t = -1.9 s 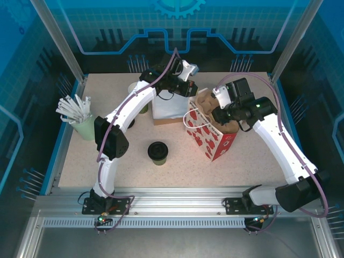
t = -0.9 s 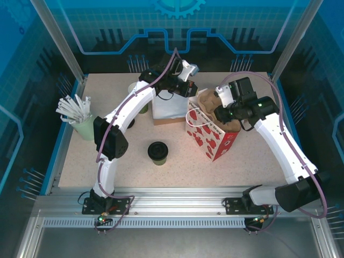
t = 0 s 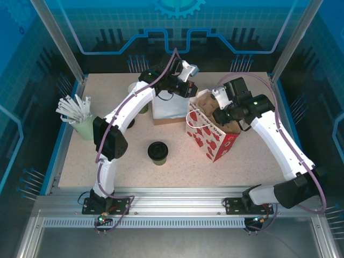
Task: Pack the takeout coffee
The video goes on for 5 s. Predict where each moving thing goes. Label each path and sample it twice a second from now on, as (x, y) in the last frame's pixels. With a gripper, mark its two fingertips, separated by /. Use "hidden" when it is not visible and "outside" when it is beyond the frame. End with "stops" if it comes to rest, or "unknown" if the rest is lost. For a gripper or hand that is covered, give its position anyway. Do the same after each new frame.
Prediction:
brown pulp cup carrier: (218, 113) (217, 116) (219, 120) (218, 121) (217, 124) (211, 131) (210, 133) hidden hidden hidden hidden
robot's left gripper: (197, 93)/(197, 93) (197, 93)/(197, 93) (196, 89)/(199, 90) (189, 79)/(197, 82) (175, 83)/(184, 86) (165, 93)/(174, 96) (163, 98)/(173, 101) (162, 101)/(172, 104) (157, 106)/(167, 109) (130, 120)/(142, 119) (114, 137)/(127, 132)
robot's right gripper: (217, 116)/(220, 115) (216, 118)/(219, 117) (216, 122)/(219, 120) (214, 124)/(217, 122) (212, 130)/(216, 127) (203, 135)/(208, 132) (200, 137)/(211, 130) (200, 128)/(212, 120) (202, 108)/(215, 99) (167, 128)/(176, 112) (154, 154)/(161, 137)

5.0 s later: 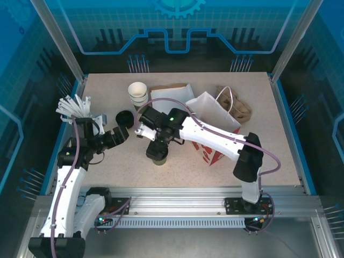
green coffee cup with black lid: (158, 153) (158, 153) (158, 153) (158, 153) (158, 153) (158, 145) (164, 128) (190, 117) (216, 107) (218, 115) (217, 119)
robot's left gripper: (114, 138)/(127, 132) (114, 140)/(127, 135) (115, 140)/(128, 135) (116, 141)/(129, 135) (116, 141)/(129, 135) (116, 139)/(128, 134) (120, 125)/(130, 121) (149, 110)/(161, 110) (176, 96)/(188, 102) (192, 96)/(199, 101) (195, 97)/(199, 100)
robot's right gripper: (154, 154)/(161, 137) (154, 157)/(161, 140) (155, 157)/(162, 141) (156, 158)/(162, 143) (157, 156)/(162, 144) (157, 154)/(162, 142) (167, 126)/(174, 112) (204, 98)/(216, 87) (217, 112)/(229, 103) (219, 119)/(230, 110) (215, 123)/(226, 115)

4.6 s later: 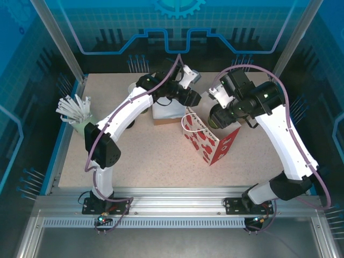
green coffee cup with black lid: (218, 116) (217, 120) (216, 124) (215, 126) (215, 128) (214, 130) stops
robot's right gripper: (218, 120)/(229, 111) (215, 125)/(225, 116) (215, 129)/(225, 121) (215, 131)/(225, 123) (213, 134)/(223, 126) (211, 136)/(221, 129) stops

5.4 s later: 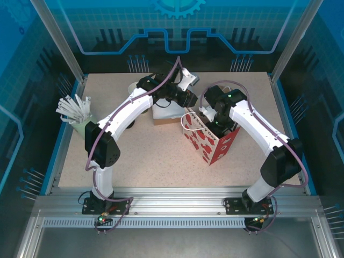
green coffee cup with black lid: (214, 132) (214, 132) (214, 132) (214, 132) (214, 132) (213, 134) (213, 135) (213, 136) stops

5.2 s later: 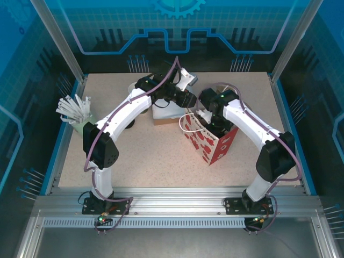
robot's left gripper: (191, 99)/(196, 102) (191, 99)/(196, 102) (191, 97)/(196, 100) (188, 83)/(198, 88) (106, 87)/(120, 83) (80, 108)/(92, 104) (74, 114)/(81, 112) (76, 116)/(81, 114) (78, 118)/(81, 116) (78, 117)/(79, 117) (58, 86)/(58, 85)
robot's right gripper: (209, 140)/(222, 130) (209, 138)/(223, 127) (208, 128)/(224, 116) (206, 118)/(222, 104) (160, 132)/(168, 110) (154, 140)/(162, 120) (156, 141)/(164, 121) (157, 141)/(164, 120) (157, 141)/(164, 121) (157, 142)/(164, 121) (162, 133)/(170, 113)

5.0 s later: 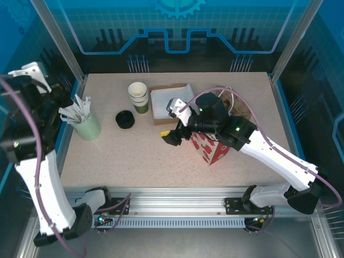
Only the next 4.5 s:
white wrapped straw: (71, 109) (121, 67) (169, 89) hidden hidden hidden hidden hidden hidden hidden
robot's left gripper: (58, 85)/(59, 85) (103, 70)/(103, 69) (174, 88)/(174, 88) (190, 99)/(191, 99) (157, 84)/(166, 84) (161, 100)/(173, 101) (166, 105)/(178, 108) (166, 109)/(176, 112) (169, 109)/(173, 111) (170, 109)/(170, 109)
robot's right gripper: (162, 133)/(171, 113) (204, 109)/(222, 93) (220, 112)/(240, 99) (220, 112)/(240, 102) (203, 111)/(219, 98) (196, 109)/(213, 95) (195, 109)/(211, 95) (193, 111)/(208, 97) stops

